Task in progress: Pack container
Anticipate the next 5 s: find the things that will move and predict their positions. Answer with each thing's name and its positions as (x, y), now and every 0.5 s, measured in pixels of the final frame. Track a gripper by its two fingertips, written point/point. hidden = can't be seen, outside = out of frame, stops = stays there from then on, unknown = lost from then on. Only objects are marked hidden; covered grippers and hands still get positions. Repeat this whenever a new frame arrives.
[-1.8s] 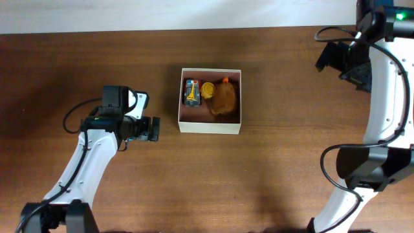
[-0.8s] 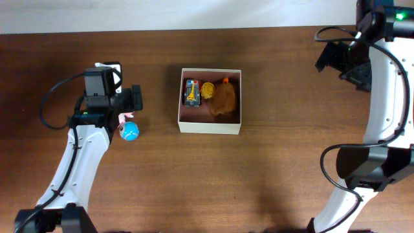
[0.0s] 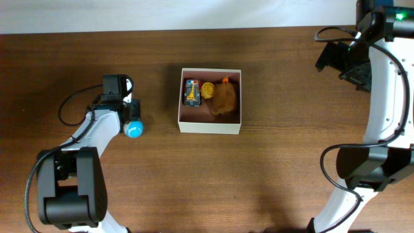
pink and white plush duck: hidden (128, 113) hidden hidden (202, 96) hidden (193, 112) stops
blue ball: (133, 129) (134, 129) (129, 137) hidden hidden hidden hidden (133, 134) stops
robot's left gripper: (123, 110)/(131, 109) (124, 108)/(124, 108) (118, 93)/(118, 93) (132, 78)/(132, 78) (198, 102)/(198, 102) (196, 110)/(202, 117) (184, 82)/(203, 100) (122, 113)/(148, 115) (114, 125)/(146, 123) (119, 128)/(150, 127) (122, 136)/(147, 135)

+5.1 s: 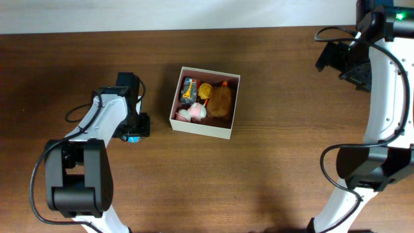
blue ball: (133, 133) (137, 131) (148, 113) (175, 95) (212, 104) (213, 118) (212, 118) (212, 118) (211, 118) (213, 118) (214, 118)
robot's left gripper: (124, 136)/(144, 135) (130, 136)/(144, 135) (137, 117)/(151, 116) (167, 90)/(178, 91) (206, 103)/(216, 109) (204, 110)/(220, 119) (217, 108)/(225, 113) (230, 114)/(234, 116) (237, 119)/(241, 122) (232, 116)/(236, 118) (237, 118)/(241, 121)

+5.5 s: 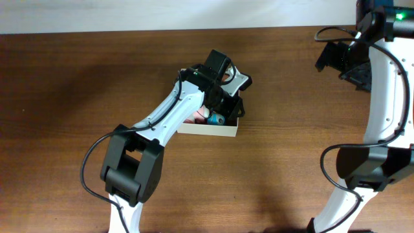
robot's left gripper: (241, 112)/(245, 114) (231, 114)/(236, 116) (236, 112)/(240, 114) (237, 113)/(241, 114) (242, 115)/(245, 116) (243, 110)/(247, 112) (179, 75)/(197, 71) (95, 62)/(127, 52) (23, 44)/(81, 47) (97, 119)/(137, 127) (119, 144)/(153, 154)

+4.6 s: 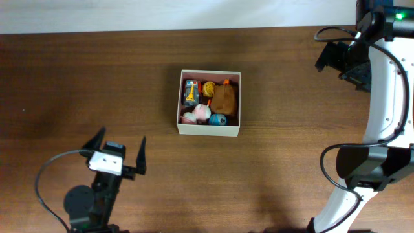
robot's left gripper: (105, 128)/(143, 137) (119, 146)/(152, 155) (107, 146)/(142, 150) (104, 146)/(140, 149) stops
robot's right gripper: (320, 70)/(352, 86) (320, 70)/(352, 86) (320, 70)/(352, 86) (320, 70)/(352, 86) (320, 70)/(352, 86) (319, 69)/(351, 85) (279, 55)/(320, 62) (315, 76)/(349, 84) (305, 130)/(336, 134) (296, 140)/(325, 143) (288, 143)/(317, 144)

